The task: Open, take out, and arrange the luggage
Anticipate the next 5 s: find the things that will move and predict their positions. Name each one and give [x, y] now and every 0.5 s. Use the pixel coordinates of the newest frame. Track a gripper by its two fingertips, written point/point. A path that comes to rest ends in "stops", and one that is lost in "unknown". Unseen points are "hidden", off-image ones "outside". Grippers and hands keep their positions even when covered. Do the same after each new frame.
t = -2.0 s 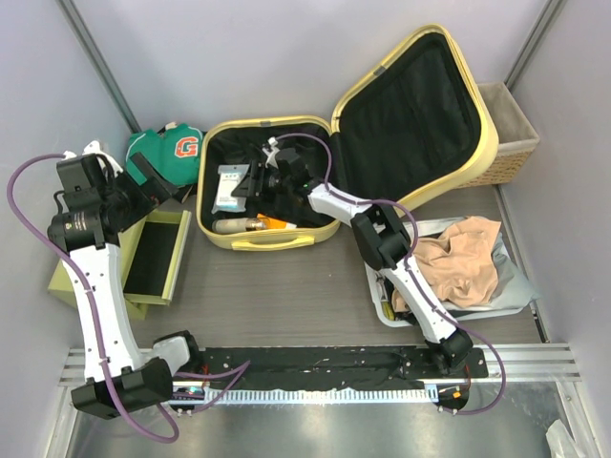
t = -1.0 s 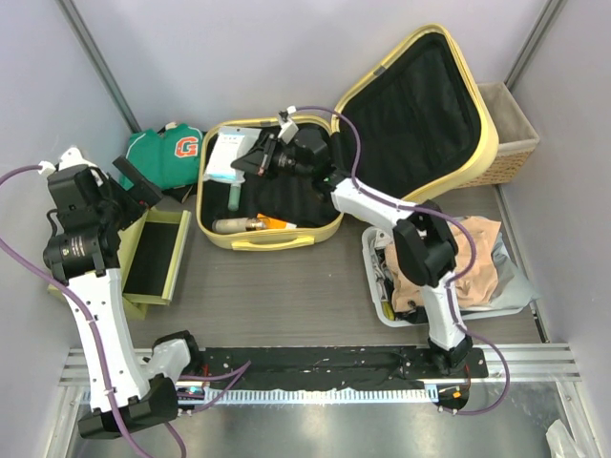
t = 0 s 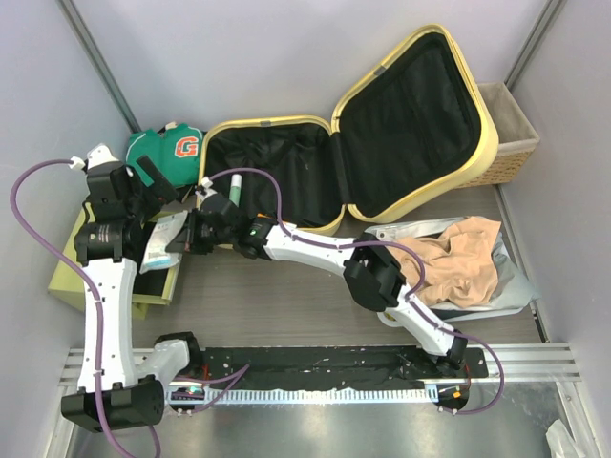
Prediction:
white and blue pouch: [163, 242] [161, 243] [157, 250] [156, 254] stops
robot's left gripper: [138, 208]/[170, 185] [131, 204]/[165, 182] [124, 204]/[160, 183] [124, 203]/[161, 183] [127, 200]/[164, 181] [153, 217]/[187, 202] [150, 238]/[180, 224] [149, 259]/[178, 246] [154, 261]/[174, 250] [143, 262]/[164, 249] [152, 261]/[159, 257]
robot's right gripper: [170, 250]/[170, 250] [165, 251]/[166, 251] [158, 258]/[163, 259] [150, 251]/[170, 253] [164, 241]/[178, 241] [242, 189]/[254, 191] [329, 135]/[340, 140] [323, 138]/[335, 143] [321, 128]/[333, 133] [324, 128]/[336, 133] [326, 128]/[338, 133]

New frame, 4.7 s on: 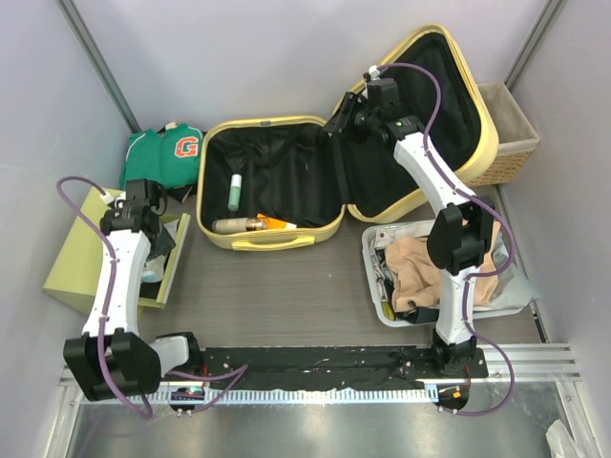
yellow-green drawer cabinet: [114, 255] [114, 255] [114, 255] [114, 255] [114, 255] [109, 254] [103, 254] stops
robot's left gripper: [143, 264]/[162, 253] [154, 261]/[154, 261] [145, 260]/[145, 259] [145, 252]/[168, 238] [181, 244]/[205, 233] [187, 258]/[212, 250] [163, 257]/[190, 248] [144, 251]/[172, 244] [141, 247]/[171, 239] [153, 198]/[188, 189] [149, 190]/[186, 176]
robot's right gripper: [324, 129]/[336, 134] [327, 128]/[339, 133] [329, 126]/[340, 131] [327, 125]/[339, 130] [326, 127]/[338, 133] [326, 127]/[338, 133] [328, 132]/[340, 137] [331, 132]/[344, 138] [334, 131]/[347, 137] [307, 120]/[321, 124] [216, 208]/[228, 208]

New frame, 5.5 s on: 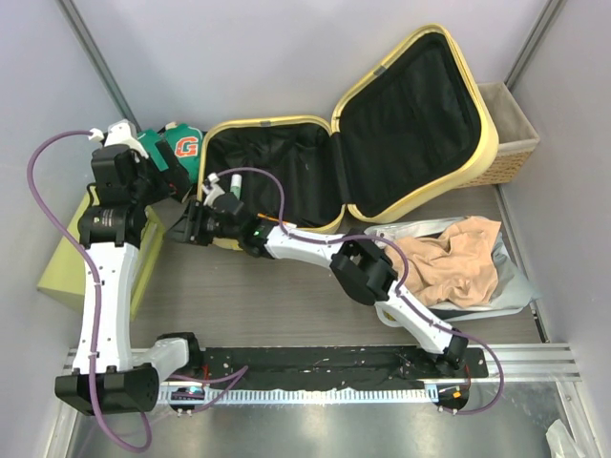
robot's left gripper: [150, 185]/[185, 170] [119, 175]/[159, 159] [144, 186]/[181, 170] [134, 219]/[171, 200] [134, 243]/[170, 232] [166, 243]/[191, 250] [153, 243]/[171, 249] [146, 241]/[161, 247] [141, 245]/[154, 249] [139, 248]/[151, 253] [139, 243]/[146, 245]
robot's right gripper: [164, 238]/[174, 240] [148, 254]/[159, 257] [145, 255]/[153, 258] [154, 258]/[161, 261] [205, 237]/[213, 235] [305, 176]/[312, 177] [338, 175]/[342, 174] [342, 177]/[345, 175] stops

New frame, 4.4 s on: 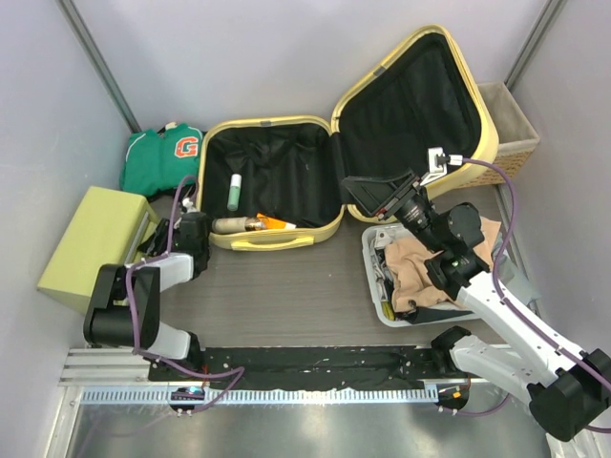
yellow-green drawer cabinet: [101, 254] [99, 253] [100, 253] [105, 254] [109, 254] [109, 254] [109, 254] [109, 254] [115, 253] [133, 250] [146, 248]
beige bottle with gold cap: [241, 225] [241, 225] [244, 226] [251, 226] [254, 223] [249, 216] stops
robot's left gripper: [139, 248]/[151, 253] [139, 243]/[147, 245] [144, 241]/[148, 243] [153, 245]/[153, 245] [161, 234]/[171, 237] [154, 211]/[190, 207] [88, 227]/[121, 207] [68, 222]/[99, 200] [87, 215]/[115, 192] [131, 200]/[160, 179] [105, 222]/[136, 197]
robot's right gripper: [345, 179]/[348, 177] [345, 180]/[348, 178] [345, 180]/[348, 178] [353, 182]/[355, 179] [350, 183]/[356, 180] [291, 196]/[304, 193] [249, 227]/[263, 221] [241, 233]/[255, 228] [241, 235]/[256, 228] [244, 232]/[258, 225] [201, 266]/[213, 261]

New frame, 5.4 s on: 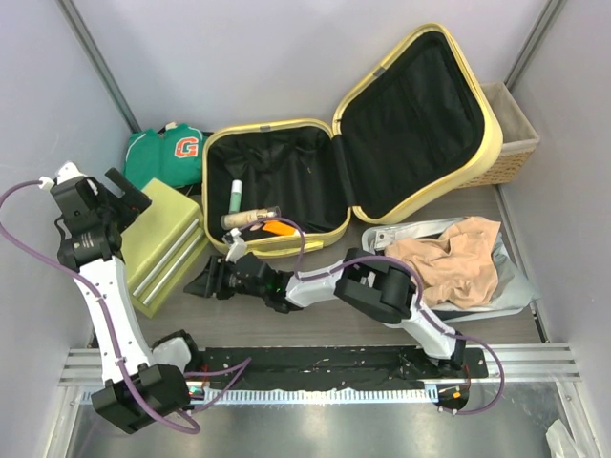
yellow-green drawer cabinet: [146, 248] [144, 247] [144, 247] [144, 247] [144, 247] [145, 246] [145, 237] [153, 221] [164, 207] stops
yellow suitcase: [352, 148] [351, 147] [351, 147] [351, 147] [351, 147] [351, 147] [351, 147] [354, 144] [360, 134] stops
green jersey with letter G: [162, 159] [162, 159] [162, 159] [162, 159] [162, 159] [162, 159] [162, 159] [165, 155] [171, 148] stops
small green bottle with white cap: [236, 198] [233, 196] [233, 196] [233, 196] [233, 196] [233, 196] [233, 196] [238, 192] [250, 185] stops
beige bottle with gold cap: [250, 218] [247, 216] [247, 216] [247, 216] [247, 216] [247, 216] [247, 216] [251, 213] [264, 205] stops
robot's left gripper: [116, 221]/[144, 195] [112, 217]/[140, 189] [105, 219]/[133, 190] [82, 265]/[109, 232] [86, 286]/[111, 253] [91, 274]/[113, 243] [91, 261]/[112, 233] [98, 240]/[120, 216] [119, 222]/[143, 201] [119, 221]/[146, 201] [116, 229]/[150, 209]
robot's right gripper: [186, 287]/[198, 287] [160, 257]/[166, 260] [169, 254]/[177, 262] [188, 262]/[203, 267] [202, 229]/[222, 223] [241, 240]/[253, 218] [249, 253]/[253, 240] [258, 238]/[258, 236] [275, 228]/[276, 225] [287, 221]/[300, 210] [229, 221]/[243, 213]

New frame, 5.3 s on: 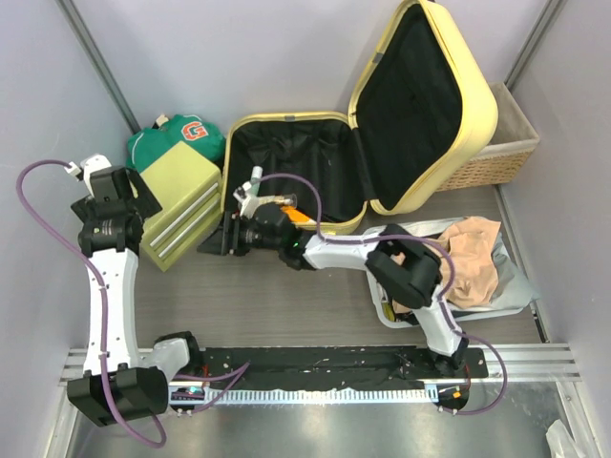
robot's left gripper: [109, 225]/[145, 204] [103, 214]/[141, 191] [120, 215]/[156, 192] [153, 238]/[185, 225] [188, 230]/[217, 236] [194, 236]/[213, 248] [183, 229]/[197, 240] [169, 235]/[180, 244] [169, 230]/[178, 236] [173, 231]/[177, 234] [189, 234]/[190, 235]
robot's right gripper: [199, 248]/[212, 247] [179, 240]/[189, 247] [179, 234]/[187, 242] [242, 222]/[250, 223] [321, 173]/[329, 176] [335, 185]/[340, 187] [341, 186]/[345, 187] [340, 187]/[342, 188] [341, 185]/[343, 187] stops

